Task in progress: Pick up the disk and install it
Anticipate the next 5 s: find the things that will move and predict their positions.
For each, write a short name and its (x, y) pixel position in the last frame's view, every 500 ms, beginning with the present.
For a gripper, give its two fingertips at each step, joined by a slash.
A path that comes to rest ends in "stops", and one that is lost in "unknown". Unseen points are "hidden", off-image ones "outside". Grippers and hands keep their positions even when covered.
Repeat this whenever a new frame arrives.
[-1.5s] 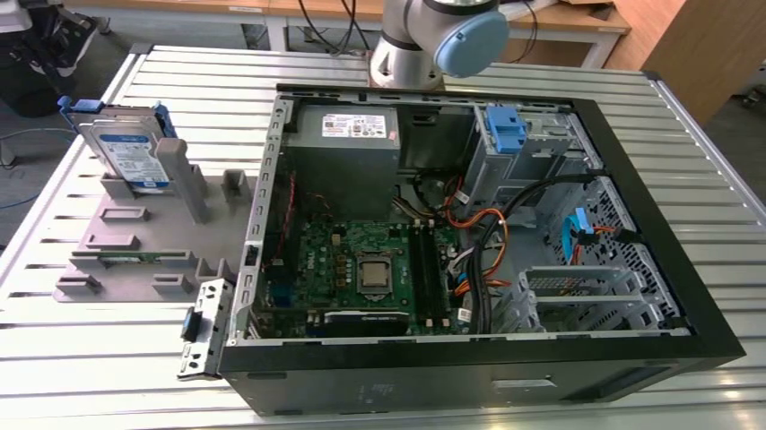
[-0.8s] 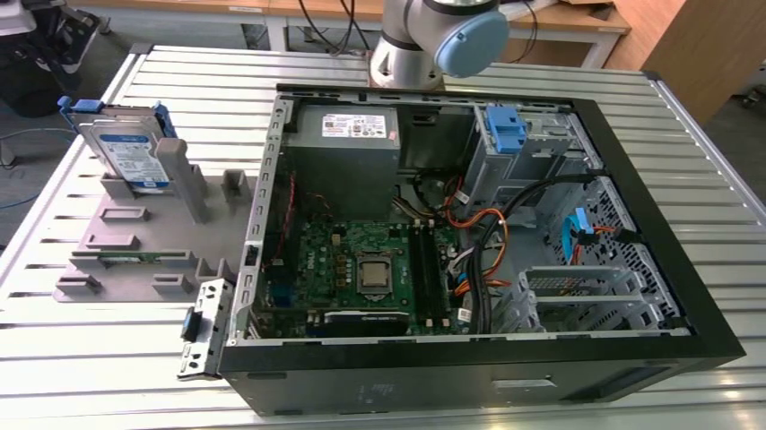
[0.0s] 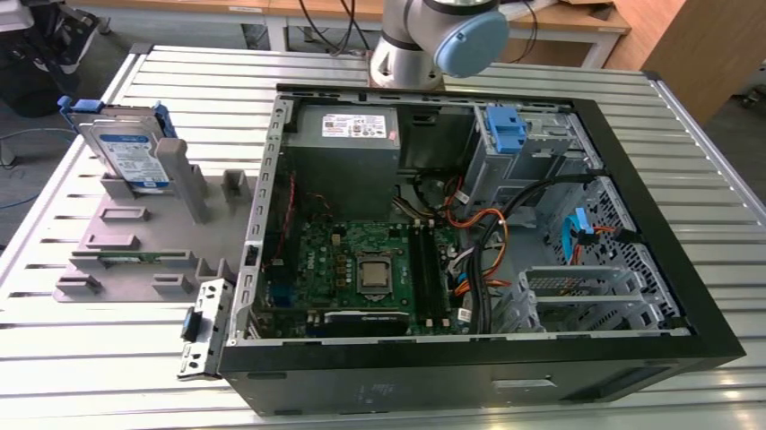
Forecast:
gripper: (77, 87)/(76, 87) (86, 88)/(86, 88) (100, 88)/(99, 88) (109, 89)/(109, 89) (112, 92)/(111, 92) (111, 94)/(111, 94) (112, 97)/(111, 97) (118, 100)/(117, 99) stops

